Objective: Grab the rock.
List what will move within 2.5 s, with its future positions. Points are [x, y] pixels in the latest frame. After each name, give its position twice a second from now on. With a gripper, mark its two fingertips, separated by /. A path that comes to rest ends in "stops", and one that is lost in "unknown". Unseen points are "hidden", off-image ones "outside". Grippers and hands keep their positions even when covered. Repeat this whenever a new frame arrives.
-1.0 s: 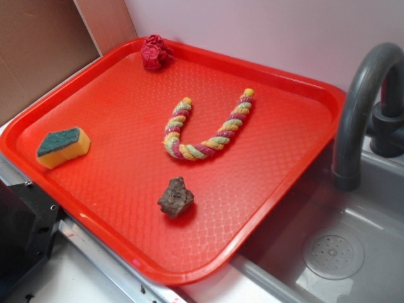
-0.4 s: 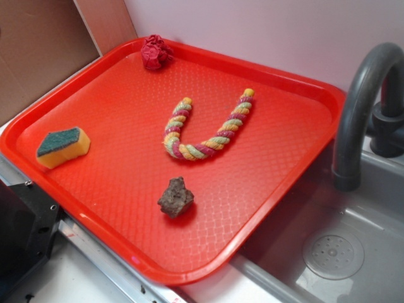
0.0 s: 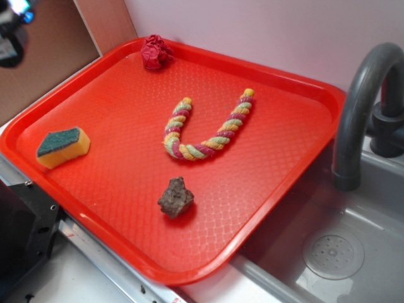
robot's right gripper: [33, 27]/[27, 57] [121, 72]/[87, 108] [177, 134]/[148, 177] [190, 171]/[166, 216] [193, 197]/[170, 242] [193, 200]/[179, 235]

